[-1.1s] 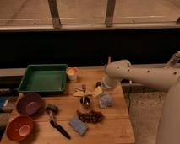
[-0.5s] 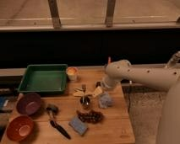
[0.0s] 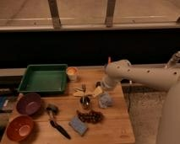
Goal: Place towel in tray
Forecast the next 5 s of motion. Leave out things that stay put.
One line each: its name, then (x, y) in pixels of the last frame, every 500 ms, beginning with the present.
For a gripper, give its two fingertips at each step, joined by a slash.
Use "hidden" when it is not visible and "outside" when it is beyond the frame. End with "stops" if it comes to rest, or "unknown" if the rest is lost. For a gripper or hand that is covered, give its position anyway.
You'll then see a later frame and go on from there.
crumpled gray-blue towel: (105, 101) (105, 101) (105, 101) (105, 101) (105, 101) (105, 101) (105, 100) (104, 94) (92, 82) (83, 77) (78, 74)
robot's right gripper: (94, 96)/(108, 90) (94, 96)/(108, 90) (94, 97)/(108, 90) (95, 101)/(109, 94) (96, 105)/(111, 99) (101, 105)/(108, 101) (106, 102)/(107, 101) (107, 95)/(108, 95) (95, 84)/(96, 84) (80, 76)/(81, 76) (81, 76)/(82, 76)

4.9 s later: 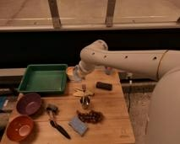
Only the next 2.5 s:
crumpled gray-blue towel: (78, 74) (77, 73) (64, 67) (49, 64) (48, 64) (46, 64)
robot's right gripper: (81, 76)/(81, 76) (80, 75)/(81, 75) (68, 70)/(69, 69) (52, 67)/(53, 65) (48, 69)/(53, 62) (45, 72)/(55, 58)

